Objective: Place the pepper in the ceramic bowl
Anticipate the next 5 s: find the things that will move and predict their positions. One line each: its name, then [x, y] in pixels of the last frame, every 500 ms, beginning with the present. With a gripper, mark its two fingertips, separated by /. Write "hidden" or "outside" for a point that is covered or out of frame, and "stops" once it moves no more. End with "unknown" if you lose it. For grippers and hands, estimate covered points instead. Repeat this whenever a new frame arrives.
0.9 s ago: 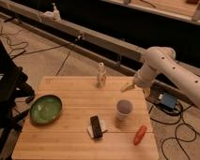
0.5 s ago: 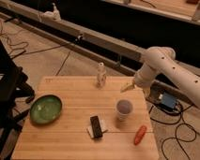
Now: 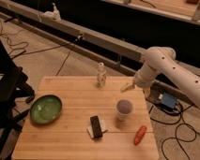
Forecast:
red pepper: [140, 135] [140, 135] [140, 135] [140, 135] [140, 135] [140, 135] [140, 135] [140, 135] [140, 135] [141, 134] [142, 131]
robot's right gripper: [144, 99]/[124, 94] [144, 99]/[124, 94] [144, 99]/[124, 94] [144, 99]/[124, 94] [147, 100]/[126, 94] [156, 110]/[135, 101] [163, 119]/[142, 108] [162, 130]/[141, 119] [155, 138]/[133, 129] [146, 139]/[132, 133] [144, 131]/[142, 130]

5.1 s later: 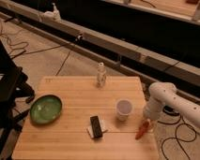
red pepper: [143, 130] [154, 115] [151, 89] [130, 75] [100, 81] [78, 87] [64, 92] [54, 95] [51, 98] [49, 101] [47, 106]
robot's right gripper: [147, 128]/[145, 128] [158, 114]/[157, 113] [153, 87]/[152, 86] [132, 74]/[131, 74] [102, 78]/[101, 77] [80, 84]/[79, 84] [63, 90]/[61, 89] [57, 92]/[56, 92] [57, 92]/[55, 92] [54, 96]/[52, 95] [55, 104]/[42, 102]

